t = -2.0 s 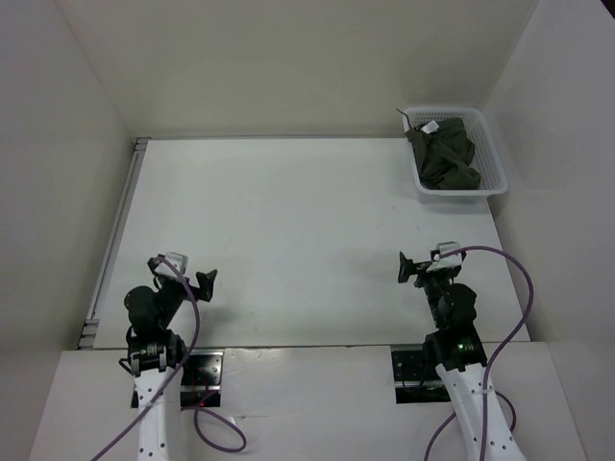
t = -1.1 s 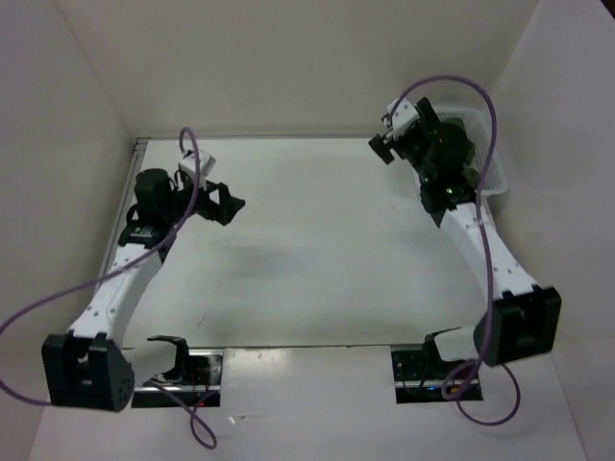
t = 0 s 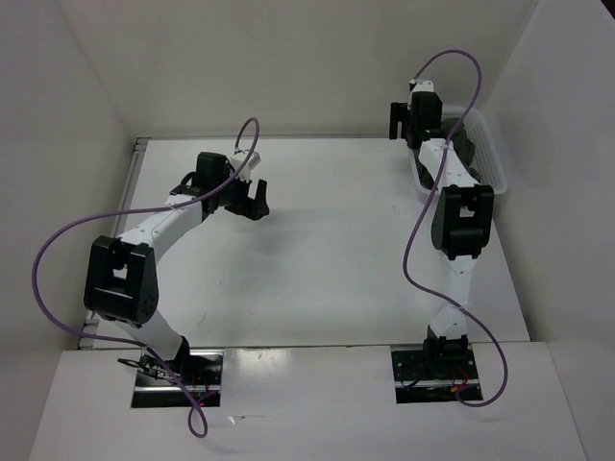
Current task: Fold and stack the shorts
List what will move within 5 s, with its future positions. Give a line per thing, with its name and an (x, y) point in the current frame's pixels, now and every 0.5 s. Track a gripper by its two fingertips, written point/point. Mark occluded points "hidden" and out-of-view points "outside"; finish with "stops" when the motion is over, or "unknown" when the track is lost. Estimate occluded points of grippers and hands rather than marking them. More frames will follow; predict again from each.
dark green shorts: (444, 156) (444, 156) (444, 156) (444, 147) (393, 69) (295, 193) (338, 225) (338, 226) (342, 228) (362, 231) (378, 246)
robot's left gripper: (245, 201)/(269, 211) (249, 205)/(272, 215) (249, 208)/(272, 218) (246, 202)/(270, 213) (210, 169)/(241, 182) (181, 176)/(214, 184) (217, 203)/(244, 212) (218, 210)/(245, 220) (225, 216)/(251, 227) (278, 208)/(300, 223) (299, 194)/(320, 209)
robot's right gripper: (397, 129)/(426, 128) (407, 136)/(436, 136) (414, 142)/(414, 142) (444, 78)/(444, 78) outside (297, 133)/(297, 133) (366, 200)/(397, 196) (295, 212)/(311, 187) (319, 214)/(319, 214) (389, 195)/(389, 195) (394, 229)/(394, 229)

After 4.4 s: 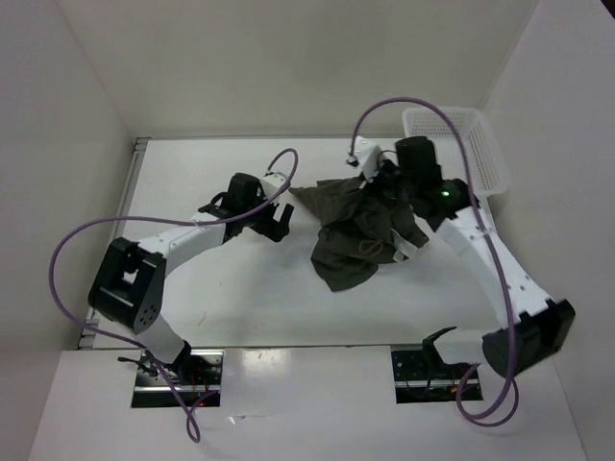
dark green shorts: (357, 227) (377, 245) (378, 246) (378, 246) (378, 246) (375, 242) (298, 181) (276, 214) (293, 244) (295, 239) (294, 235)
robot's left gripper: (266, 216)/(288, 231) (300, 186)/(321, 202) (296, 188)/(316, 200) (297, 205)/(314, 216) (310, 210)/(316, 214) (297, 202)/(297, 202) (184, 112)/(184, 112) (113, 144)/(113, 144) (192, 168)/(192, 168) (209, 166)/(210, 166) (202, 191)/(224, 195)
robot's right gripper: (370, 188)/(370, 188) (393, 230)/(393, 230) (393, 230)/(393, 230) (393, 231)/(393, 231) (392, 230)/(392, 230) (391, 210)/(391, 210) (383, 151)/(383, 151) (396, 156)/(396, 156) (352, 185)/(352, 185) (339, 172)/(346, 168) (352, 177)/(379, 165)

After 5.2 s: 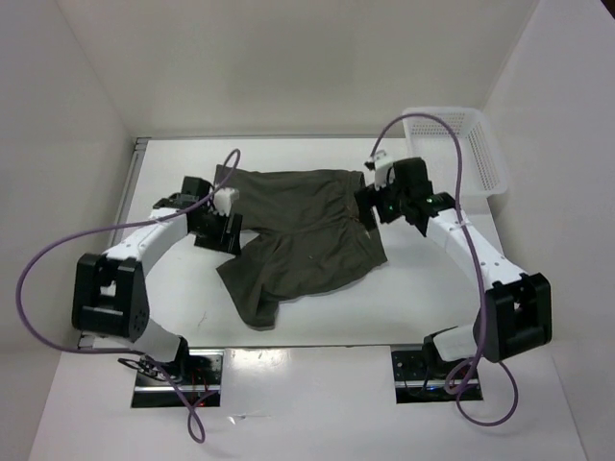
dark green shorts: (294, 235) (294, 235) (294, 235) (289, 223) (290, 226) (290, 226) (290, 226) (291, 231) (296, 231) (290, 211) (288, 205)
robot's left gripper: (219, 249)/(240, 253) (222, 258)/(238, 261) (228, 263)/(228, 263) (213, 214)/(221, 216) (241, 266)/(251, 275) (242, 281)/(255, 293) (243, 279)/(243, 279) (212, 291)/(212, 291) (214, 256)/(214, 256) (211, 179)/(211, 179) (218, 167)/(218, 167)
robot's right gripper: (360, 219)/(385, 206) (366, 257)/(386, 243) (377, 262)/(377, 262) (377, 267)/(377, 267) (375, 262)/(375, 262) (376, 261)/(376, 261) (376, 262)/(376, 262) (374, 272)/(374, 272) (371, 257)/(371, 257) (374, 213)/(374, 213) (361, 191)/(361, 191)

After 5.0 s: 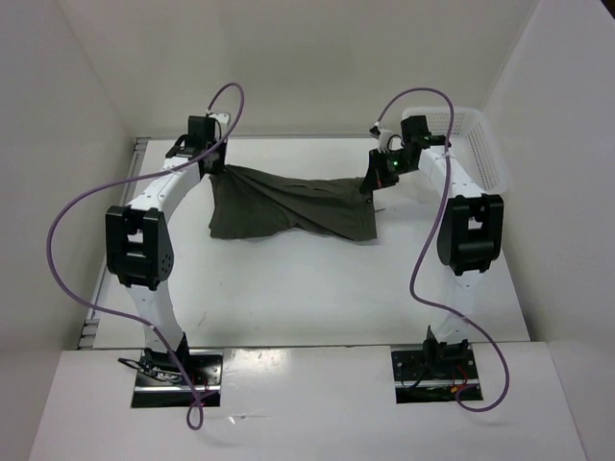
dark green shorts: (288, 205) (293, 201) (293, 201) (292, 206) (288, 227) (283, 251) (284, 249) (293, 238) (304, 224) stops
robot's left gripper: (218, 167)/(218, 167) (214, 160)/(230, 162) (207, 214)/(232, 216) (227, 223)/(231, 223) (202, 250)/(202, 250) (185, 220)/(208, 219) (210, 219)/(228, 219) (219, 212)/(219, 212) (219, 196)/(231, 197) (220, 233)/(235, 234) (227, 248)/(241, 249)
robot's right gripper: (361, 191)/(361, 191) (367, 153)/(386, 156) (361, 200)/(382, 196) (364, 218)/(366, 218) (365, 251)/(373, 247) (361, 225)/(374, 219) (355, 230)/(360, 229) (375, 199)/(375, 199) (375, 193)/(391, 199) (371, 182)/(389, 179) (343, 203)/(360, 188)

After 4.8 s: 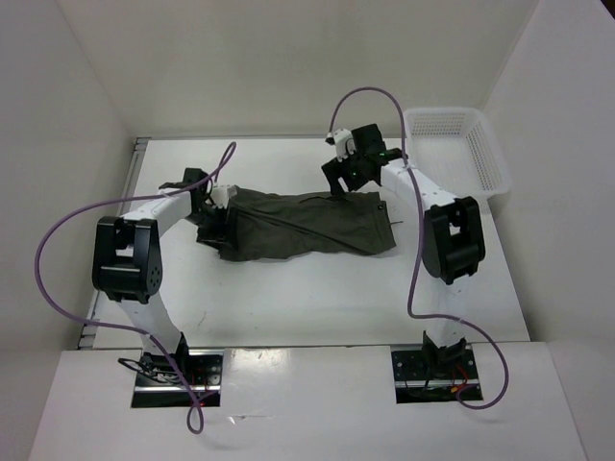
robot's left gripper: (222, 248)/(238, 249) (235, 252)/(235, 252) (226, 261)/(227, 261) (215, 201)/(233, 203) (227, 209)/(243, 211) (237, 202)/(241, 203) (239, 204)/(239, 204) (214, 183)/(214, 183) (211, 187)/(227, 188) (264, 220)/(279, 227) (244, 255)/(259, 263)
robot's right gripper: (334, 194)/(353, 180) (354, 200)/(354, 200) (350, 189)/(367, 180) (351, 184)/(375, 169) (364, 225)/(386, 213) (363, 237)/(382, 226) (367, 237)/(375, 232) (370, 235)/(372, 234) (358, 217)/(379, 209) (362, 215)/(381, 214) (368, 210)/(368, 210)

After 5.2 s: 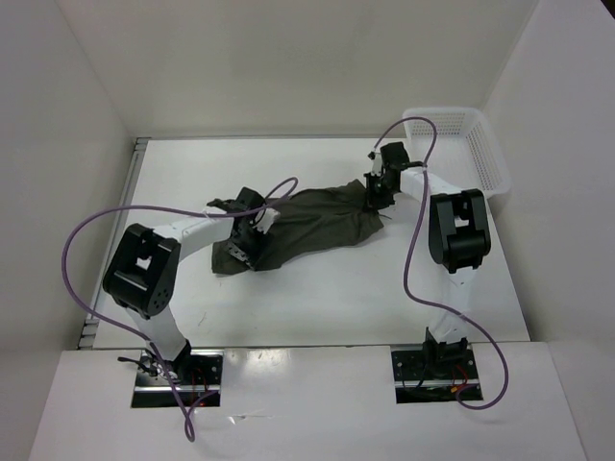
dark green shorts: (297, 226) (296, 224) (317, 212) (342, 199) (325, 201) (311, 202) (300, 200) (299, 200) (298, 201) (297, 209) (299, 233)
robot's left gripper: (240, 259)/(255, 268) (282, 208)/(298, 217) (308, 209)/(323, 218) (254, 194)/(275, 201) (282, 226)/(291, 229) (281, 227)/(290, 229) (219, 208)/(241, 206) (269, 197)/(289, 204) (277, 214)/(283, 215) (268, 227)/(268, 227) (249, 255)/(265, 255)
robot's right gripper: (365, 210)/(365, 210) (364, 211)/(364, 211) (378, 184)/(378, 184) (402, 170)/(402, 170) (353, 168)/(353, 168) (296, 185)/(308, 184) (277, 180)/(298, 173) (320, 208)/(339, 196) (325, 218)/(340, 205) (332, 221)/(332, 221) (334, 265)/(343, 249)

